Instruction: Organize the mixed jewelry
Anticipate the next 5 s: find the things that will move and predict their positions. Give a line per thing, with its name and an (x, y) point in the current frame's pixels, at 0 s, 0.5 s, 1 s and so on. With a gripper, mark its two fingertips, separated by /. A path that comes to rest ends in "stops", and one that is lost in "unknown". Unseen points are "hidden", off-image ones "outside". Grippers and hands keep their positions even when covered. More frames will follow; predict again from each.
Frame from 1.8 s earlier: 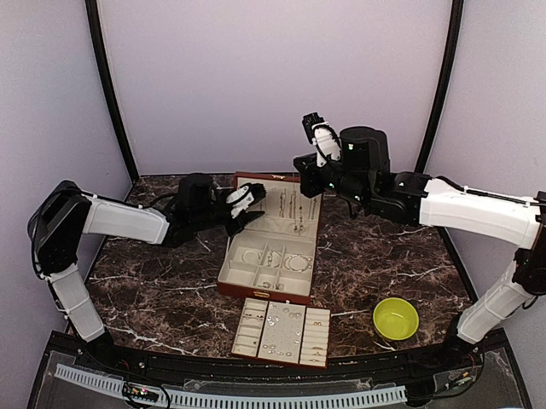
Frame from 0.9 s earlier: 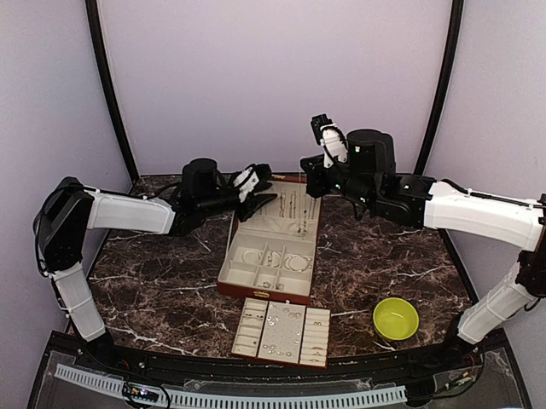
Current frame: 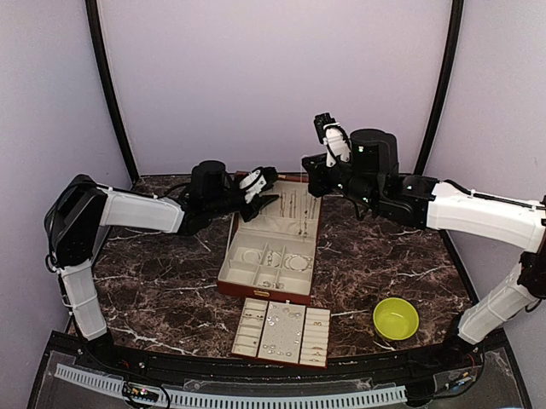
robot's left gripper: (271, 187)/(277, 197) (275, 184)/(280, 194) (276, 189)/(279, 196) (275, 194)/(275, 195) (275, 195)/(275, 196) (275, 196)/(275, 197) (275, 198)/(275, 198) (276, 196)/(276, 197) (275, 192)/(279, 204) (268, 190)/(275, 210) (259, 198)/(265, 213)

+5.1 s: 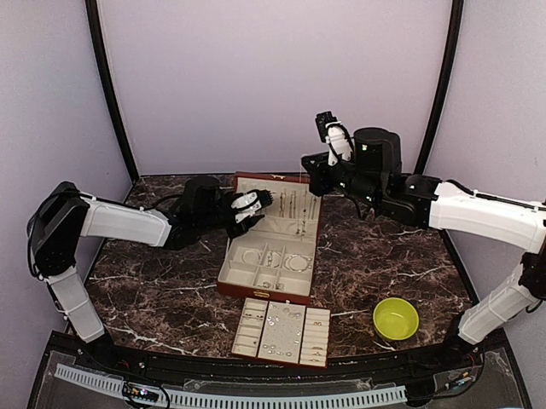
thin chain necklace: (301, 204) (300, 203) (295, 206) (291, 194) (277, 187) (272, 183) (269, 183) (266, 182) (265, 178) (265, 186) (268, 199)
robot's left gripper: (257, 203)/(263, 216) (258, 211)/(262, 223) (259, 214)/(261, 221) (259, 221)/(259, 221) (259, 224)/(259, 225) stops
robot's right gripper: (304, 160)/(304, 160) (301, 161)/(301, 161) (300, 162)/(300, 162) (291, 152)/(291, 152) (277, 146)/(277, 146) (270, 143)/(270, 143) (266, 147)/(266, 147) (265, 148)/(265, 148) (263, 137)/(263, 137) (264, 150)/(264, 150) (266, 163)/(266, 163)

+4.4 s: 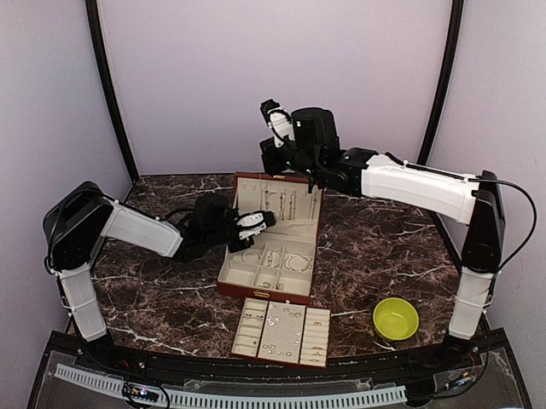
thin chain necklace: (264, 181) (268, 198) (269, 203) stops
robot's left gripper: (259, 226)/(259, 226) (259, 226)/(259, 226) (259, 226)/(259, 226) (258, 226)/(259, 227) (258, 227)/(258, 227) (258, 227)/(258, 227) (258, 223)/(258, 224) (253, 216)/(259, 229) (229, 208)/(244, 219) (221, 219)/(237, 227) (218, 222)/(234, 230)
robot's right gripper: (263, 145)/(263, 145) (266, 161)/(266, 161) (268, 173)/(268, 173) (269, 175)/(269, 175) (271, 181)/(271, 181) (273, 184)/(273, 184) (275, 185)/(275, 185) stops

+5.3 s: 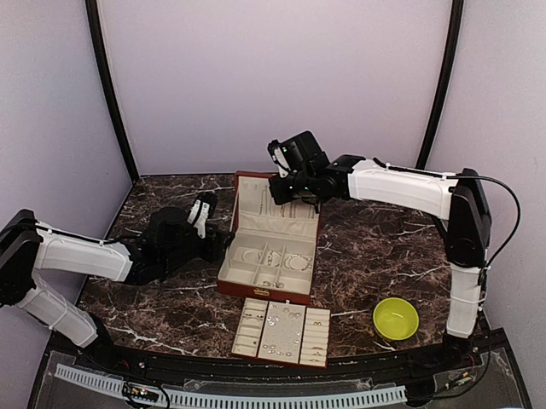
robot's left gripper: (218, 227)/(233, 234) (207, 218)/(227, 224) (210, 207)/(227, 211) (231, 226)/(244, 229) (235, 232)/(236, 232) stops
robot's right gripper: (274, 188)/(278, 187) (262, 185)/(285, 174) (268, 183)/(292, 164) (270, 196)/(289, 175) (273, 192)/(288, 174) (276, 186)/(287, 173) (276, 185)/(287, 172) (275, 188)/(290, 171) (271, 187)/(288, 167) (272, 193)/(286, 175) (275, 190)/(286, 175)

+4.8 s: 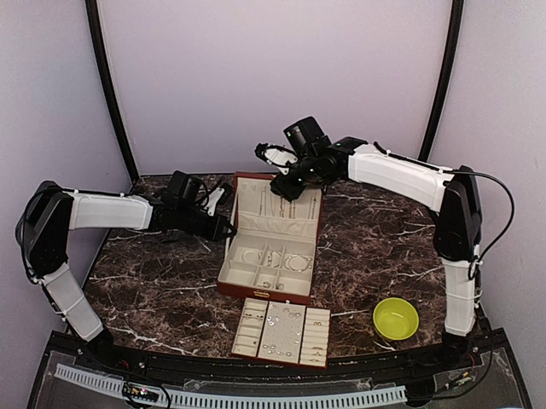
robot's left gripper: (235, 232)/(235, 233) (235, 231)/(235, 231) (234, 230)/(234, 230) (218, 206)/(233, 211) (188, 181)/(209, 186) stops
robot's right gripper: (274, 191)/(286, 175) (276, 188)/(285, 176) (273, 188)/(288, 171) (284, 157)/(312, 140) (331, 261)/(354, 264) (327, 305)/(341, 309) (322, 311)/(334, 308) (325, 314)/(336, 313) (324, 318)/(332, 319) (327, 319)/(330, 319) (334, 318)/(336, 318)

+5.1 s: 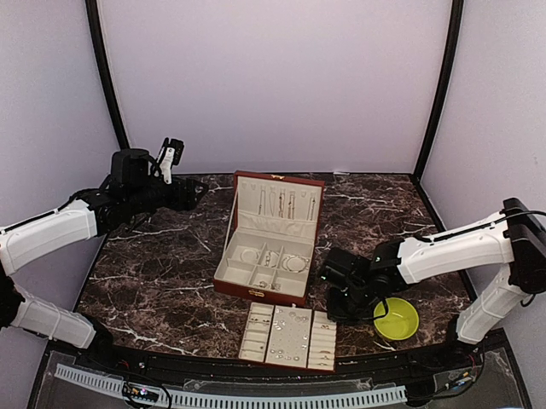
earring and ring tray: (289, 337) (307, 336) (320, 333) (317, 326) (303, 301) (293, 282) (284, 264) (280, 258) (273, 256) (266, 255) (263, 254)
robot's left gripper: (186, 183)/(207, 187) (186, 184)/(207, 189) (186, 185)/(207, 189) (186, 185)/(207, 189) (186, 185)/(207, 189) (185, 183)/(206, 188) (183, 180)/(205, 185) (180, 175)/(202, 181) stops
robot's right gripper: (336, 317)/(337, 318) (351, 310)/(351, 310) (359, 304)/(360, 304) (356, 291)/(357, 291) (344, 272)/(344, 272) (335, 257)/(335, 257) (331, 250)/(332, 250) (330, 246)/(330, 246) (322, 245)/(322, 245) (315, 244)/(316, 244) (312, 241)/(313, 241)

